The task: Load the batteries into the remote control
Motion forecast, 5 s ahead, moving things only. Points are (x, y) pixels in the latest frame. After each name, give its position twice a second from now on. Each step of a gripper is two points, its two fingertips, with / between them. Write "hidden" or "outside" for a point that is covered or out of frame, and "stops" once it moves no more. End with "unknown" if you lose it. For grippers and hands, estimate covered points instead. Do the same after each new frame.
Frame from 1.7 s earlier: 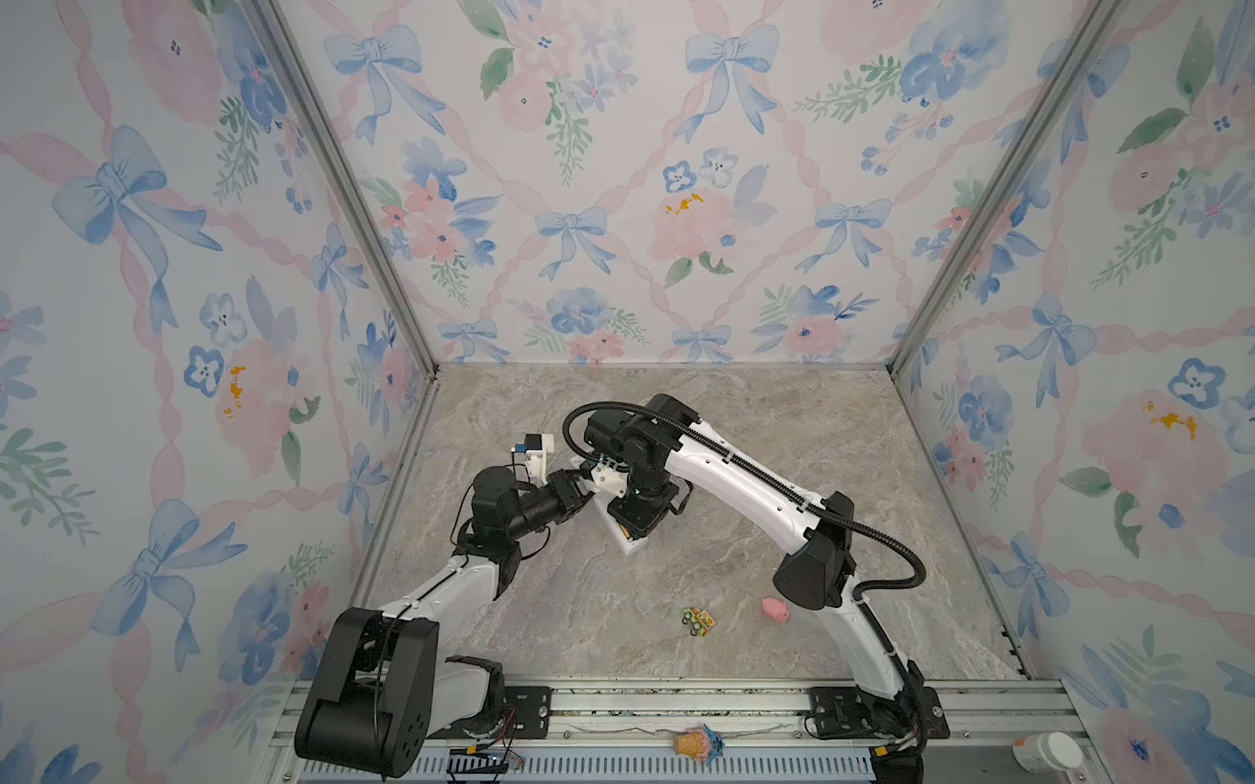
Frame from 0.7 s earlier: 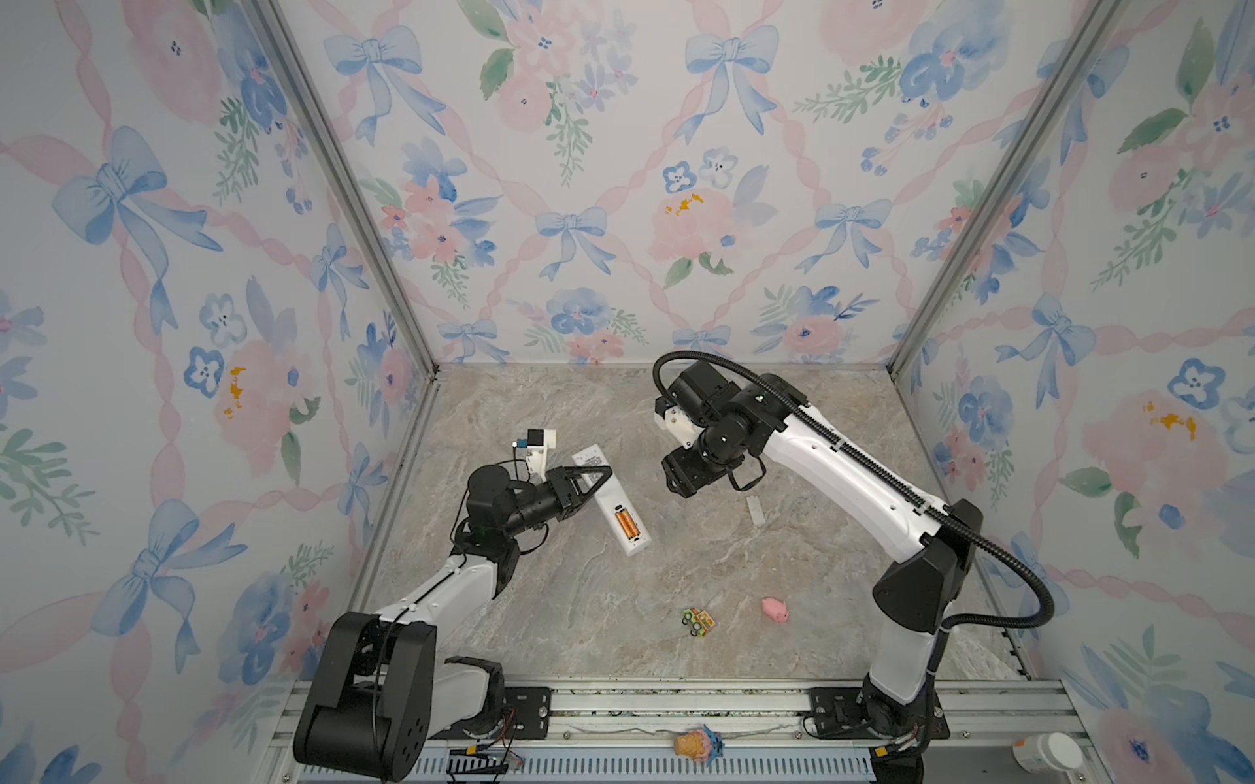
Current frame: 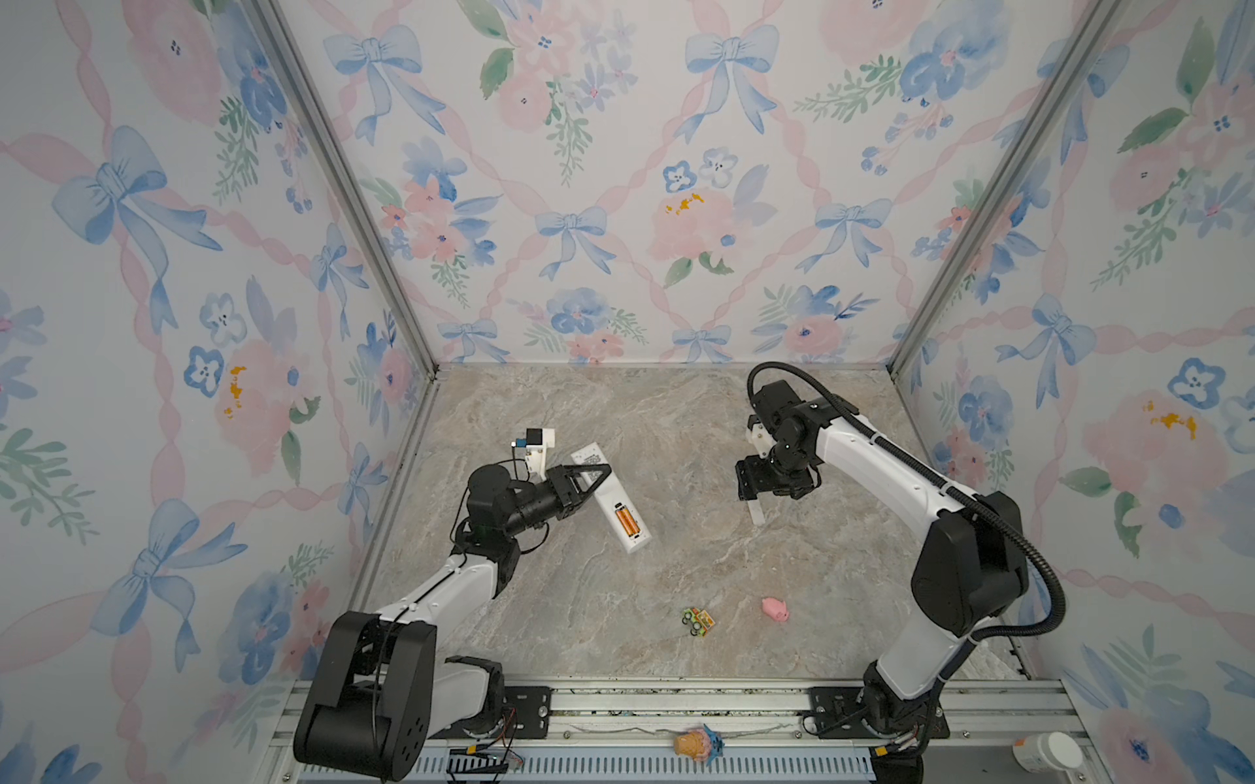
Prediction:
white battery cover: (757, 510) (757, 510) (757, 510) (757, 510) (757, 510) (757, 510) (757, 510) (755, 511) (745, 508) (728, 496) (697, 486)
robot's right gripper: (742, 497)/(779, 493) (742, 502)/(777, 499) (738, 509)/(769, 506) (738, 510)/(766, 507) (739, 503)/(761, 501) (744, 503)/(761, 500) (746, 503)/(759, 501) (744, 504)/(755, 502) (737, 500)/(747, 498) (716, 487)/(726, 484) (686, 465)/(696, 461)

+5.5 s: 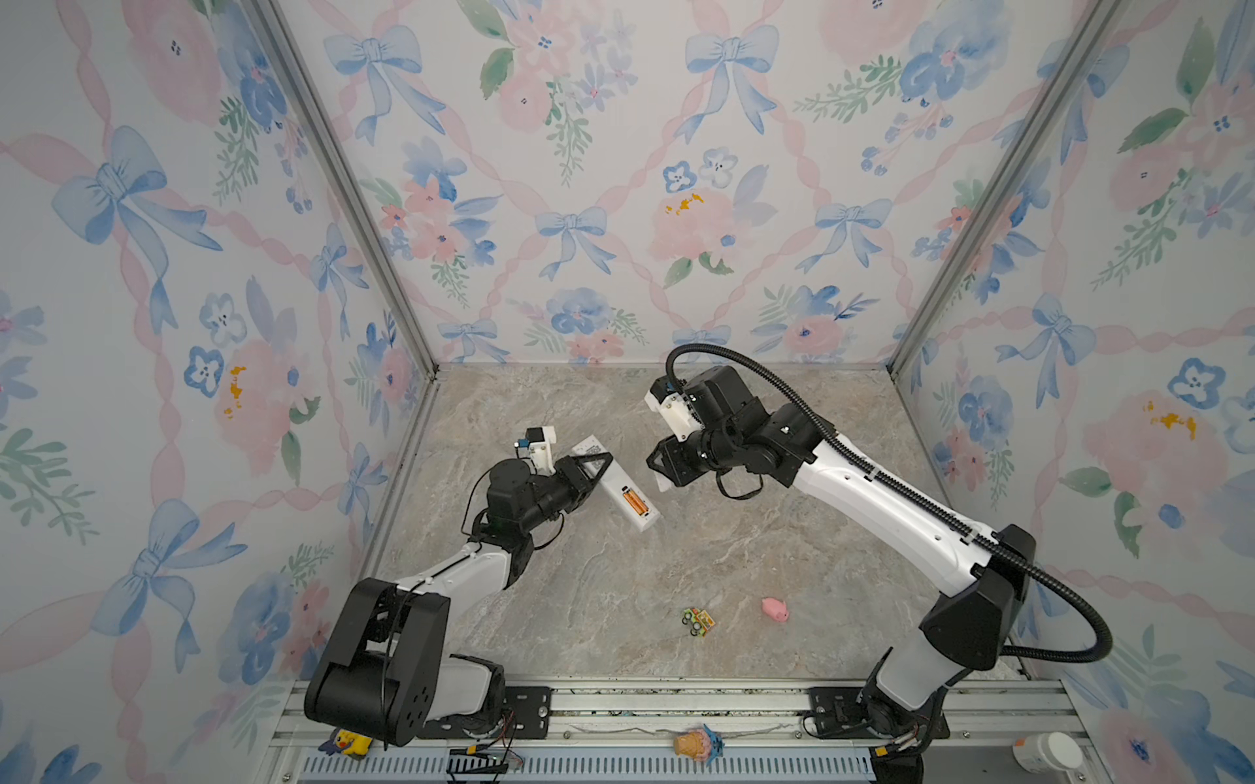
white battery cover: (661, 478) (646, 487) (635, 494) (637, 496) (637, 496) (637, 501) (635, 506) (635, 507) (635, 508) (637, 514) (639, 523)
robot's right gripper: (649, 463)/(658, 458) (627, 479)/(636, 473) (625, 484)/(634, 477) (625, 485)/(634, 477) (625, 488)/(634, 480) (625, 492)/(633, 484) (625, 496)/(633, 488) (625, 496)/(633, 488) (623, 498)/(635, 487) (621, 500)/(638, 485) (639, 491)/(659, 476)

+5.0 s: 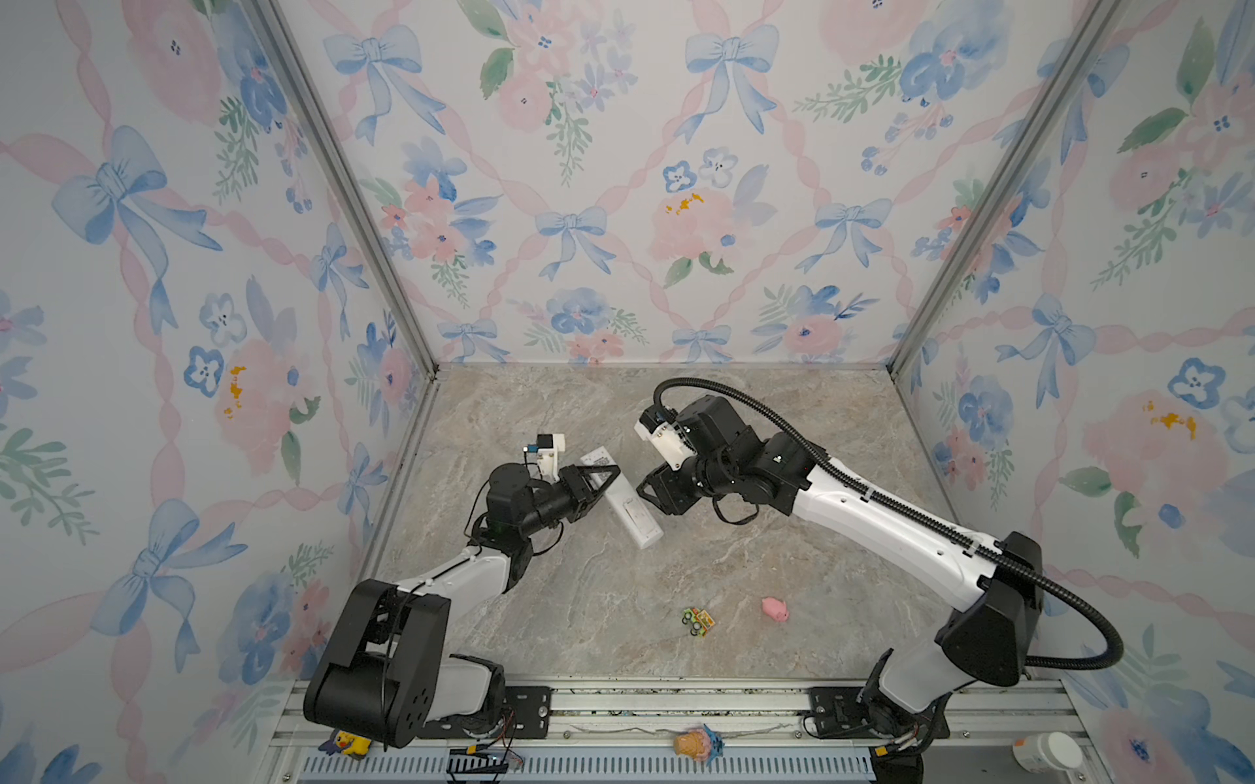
white remote control: (622, 498) (621, 498) (620, 498) (620, 498) (618, 496) (610, 485) (606, 476) (606, 477) (606, 478) (613, 477) (630, 458)
white battery cover: (639, 523) (638, 523) (637, 523) (637, 523) (635, 521) (629, 509) (625, 498) (625, 499) (625, 500) (631, 498) (648, 481)
robot's left gripper: (617, 476)/(619, 473) (617, 475)/(618, 472) (616, 475)/(618, 472) (616, 476)/(617, 473) (614, 474)/(616, 471) (604, 463)/(606, 460) (601, 458)/(603, 454) (601, 460)/(603, 456) (599, 459)/(601, 455) (598, 459)/(608, 441) (591, 458)/(604, 440)
robot's right gripper: (639, 491)/(659, 476) (638, 499)/(657, 485) (634, 507)/(653, 493) (632, 509)/(651, 495) (628, 511)/(655, 491) (618, 512)/(654, 484) (617, 515)/(649, 489) (617, 519)/(643, 498) (621, 516)/(637, 501) (622, 515)/(638, 501) (643, 497)/(659, 487)

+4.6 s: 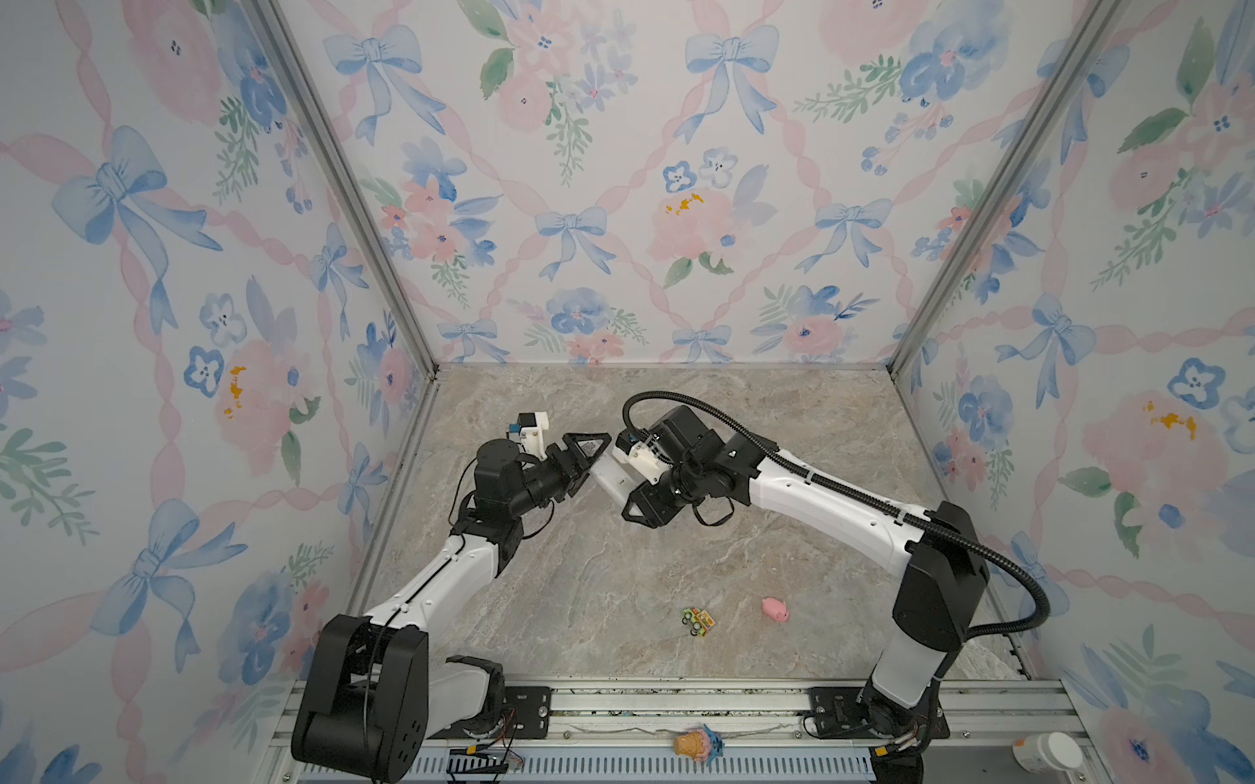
white remote control: (616, 476) (635, 451) (624, 437) (614, 427) (607, 428) (604, 429) (606, 428) (602, 430) (597, 438) (593, 456) (595, 478)
white battery cover: (633, 498) (653, 474) hidden hidden hidden hidden hidden hidden hidden hidden hidden
robot's left gripper: (597, 460)/(609, 439) (593, 456)/(605, 441) (600, 436)/(608, 431) (602, 424)/(607, 423) (610, 421)/(614, 421) (613, 421)/(615, 420) (615, 421)/(617, 419) (609, 418)/(613, 414) (594, 432)/(602, 424) (585, 453)/(599, 443) (598, 478)/(616, 471)
robot's right gripper: (626, 514)/(642, 500) (647, 489)/(661, 480) (635, 476)/(644, 470) (625, 472)/(629, 467) (620, 473)/(622, 470) (617, 475)/(619, 472) (619, 479)/(626, 472) (628, 481)/(649, 463) (654, 474)/(686, 449) (677, 467)/(717, 444) (689, 470)/(732, 451)

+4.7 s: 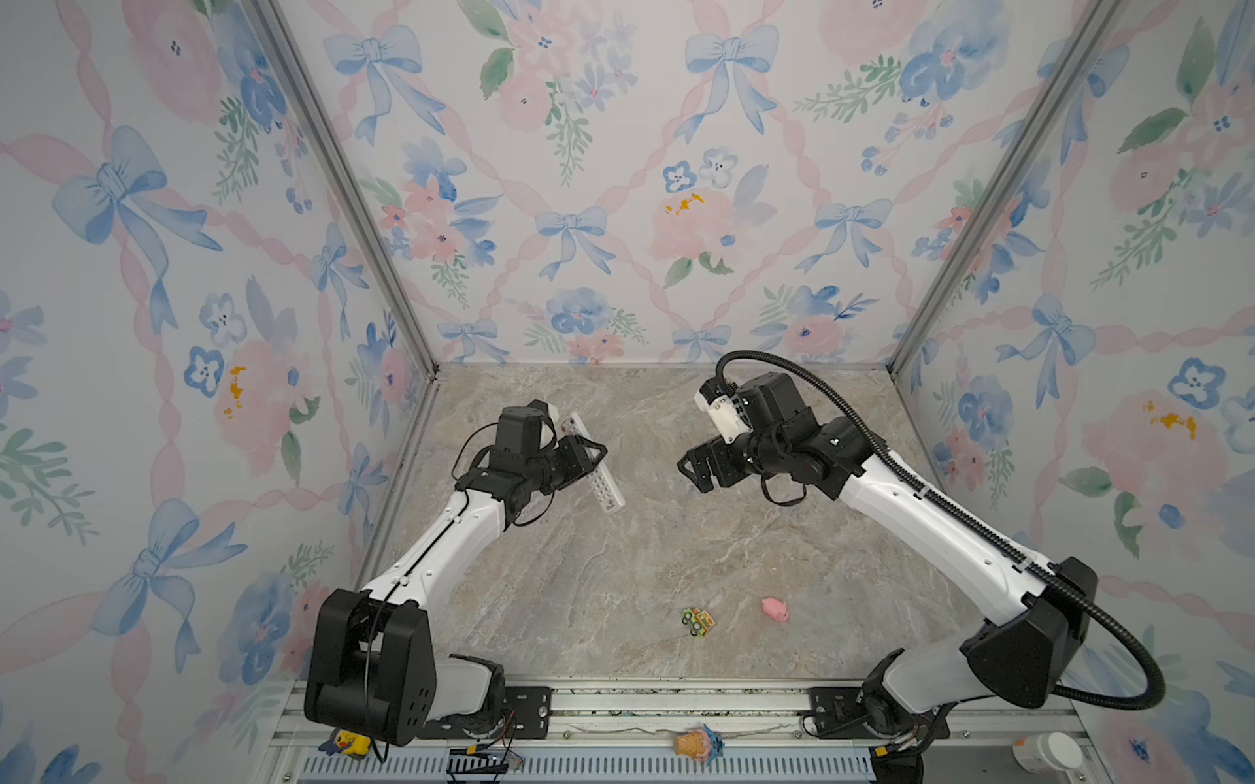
white remote control: (592, 463) (596, 486) (600, 509) (602, 527) (602, 536) stops
robot's left gripper: (587, 462)/(603, 452) (597, 488)/(617, 482) (595, 513)/(617, 510) (593, 522)/(614, 520) (595, 530)/(616, 529) (596, 532)/(617, 531) (597, 532)/(618, 531) (596, 531)/(622, 529) (593, 526)/(628, 523) (578, 500)/(624, 499) (531, 493)/(581, 489)
robot's right gripper: (681, 465)/(722, 444) (691, 470)/(735, 451) (693, 475)/(737, 456) (694, 478)/(737, 459) (695, 476)/(738, 458) (695, 476)/(739, 458) (695, 475)/(739, 457) (695, 474)/(739, 457) (698, 472)/(742, 455) (724, 466)/(771, 454) (768, 459)/(818, 460)

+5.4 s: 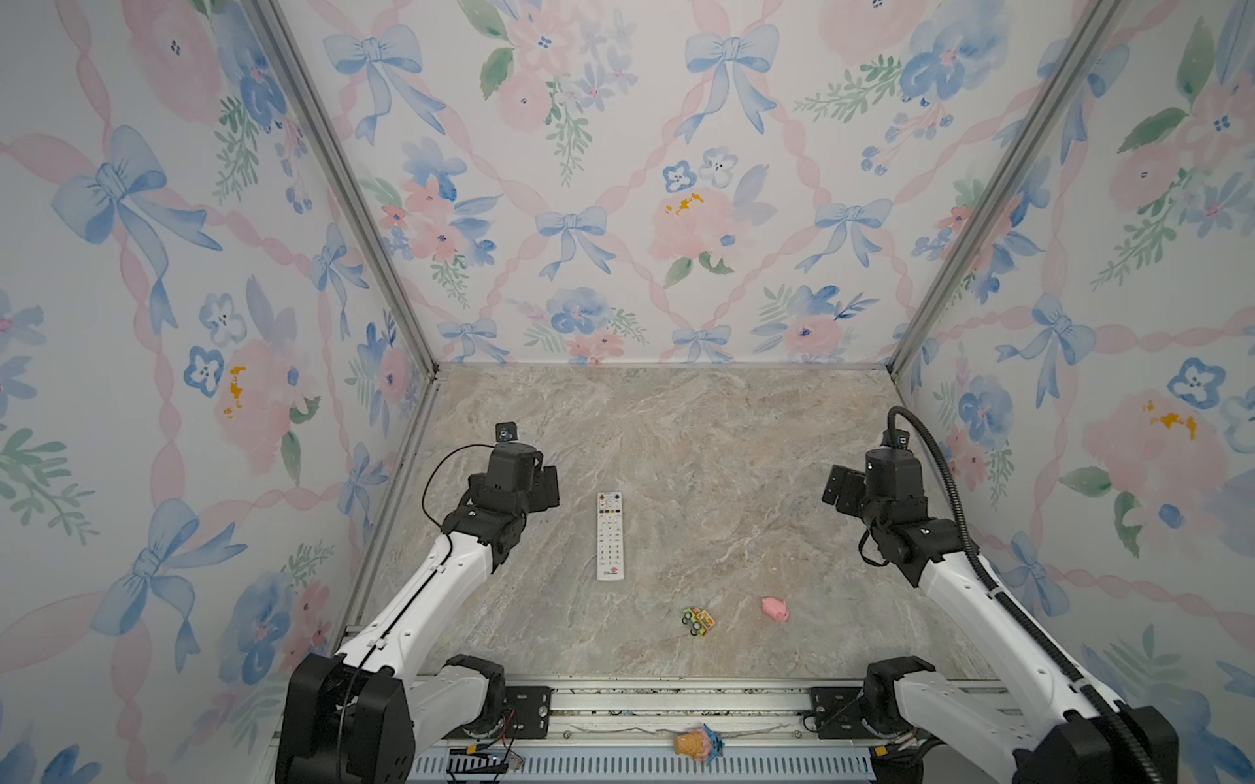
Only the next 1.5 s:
robot's left gripper: (493, 481)/(545, 476) (472, 503)/(524, 499) (462, 491)/(513, 483) (471, 486)/(521, 478)
robot's right gripper: (836, 474)/(890, 489) (845, 486)/(899, 499) (825, 473)/(874, 482) (822, 460)/(871, 469)

